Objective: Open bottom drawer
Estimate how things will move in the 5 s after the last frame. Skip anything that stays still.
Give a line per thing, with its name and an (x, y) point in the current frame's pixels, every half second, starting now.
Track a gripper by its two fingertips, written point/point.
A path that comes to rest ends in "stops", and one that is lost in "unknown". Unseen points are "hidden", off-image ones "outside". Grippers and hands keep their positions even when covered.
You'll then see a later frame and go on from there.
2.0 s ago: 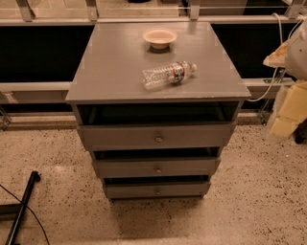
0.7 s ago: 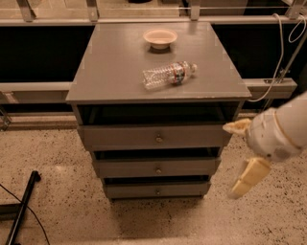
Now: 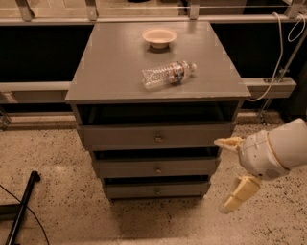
white gripper with yellow fingers: (214, 142)/(222, 212) (194, 163)/(204, 230) (184, 176)/(190, 238) (186, 178)/(191, 236) (188, 179)/(192, 233) (189, 179)/(193, 229) (187, 178)/(193, 223) (186, 180)/(193, 224) (185, 185)/(193, 226) (185, 187)/(192, 225) (186, 183)/(190, 220)

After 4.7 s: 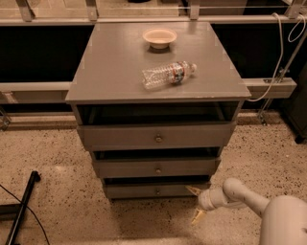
white gripper with yellow fingers: (186, 187)/(192, 224) (186, 181)/(189, 217) (185, 179)/(186, 208) (183, 179)/(183, 197) (183, 180)/(182, 193) (182, 183)/(182, 195) (183, 179)/(183, 203) (185, 176)/(185, 208) (185, 178)/(184, 205) (185, 180)/(184, 203) (185, 181)/(184, 204)

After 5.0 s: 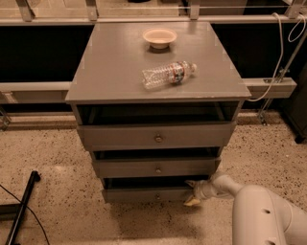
white gripper with yellow fingers: (185, 181)/(184, 204) (185, 188)/(185, 210) (185, 191)/(186, 215) (184, 192)/(186, 220) (184, 188)/(186, 219) (183, 180)/(185, 215) (183, 181)/(183, 208) (183, 183)/(183, 203) (181, 188)/(182, 208) (178, 193)/(181, 214) (177, 197)/(182, 219)

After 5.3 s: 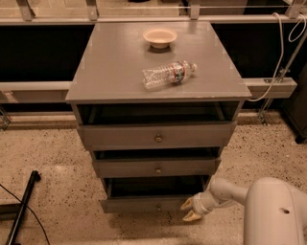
white gripper with yellow fingers: (181, 208)/(183, 220) (183, 207)/(185, 220) (184, 194)/(189, 223) (183, 188)/(189, 219) (183, 192)/(185, 213) (183, 196)/(184, 210) (184, 204)/(185, 216) (183, 202)/(185, 215) (181, 197)/(184, 215) (182, 190)/(189, 223) (181, 187)/(189, 225)

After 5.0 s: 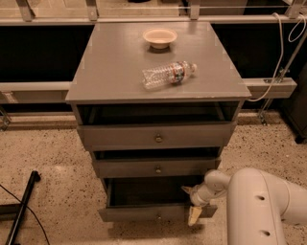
white gripper with yellow fingers: (181, 187)/(189, 225) (182, 189)/(190, 227) (182, 193)/(191, 231) (181, 201)/(193, 237) (181, 204)/(194, 243) (181, 206)/(196, 243) (181, 201)/(196, 241) (180, 201)/(185, 221) (180, 201)/(182, 209) (181, 201)/(181, 203) (181, 203)/(182, 205)

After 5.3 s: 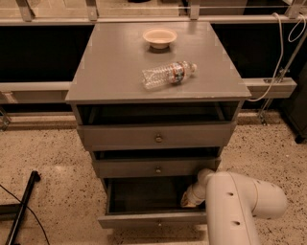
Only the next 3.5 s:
gray wooden drawer with knob: (158, 203) (158, 204) (158, 206) (159, 210) (159, 213) stops
white gripper with yellow fingers: (181, 204)/(182, 206) (181, 208)/(182, 210) (180, 212)/(181, 213) (180, 219)/(181, 221) (181, 225)/(182, 227) (182, 223)/(183, 225) (189, 217)/(190, 220) (199, 214)/(200, 218)

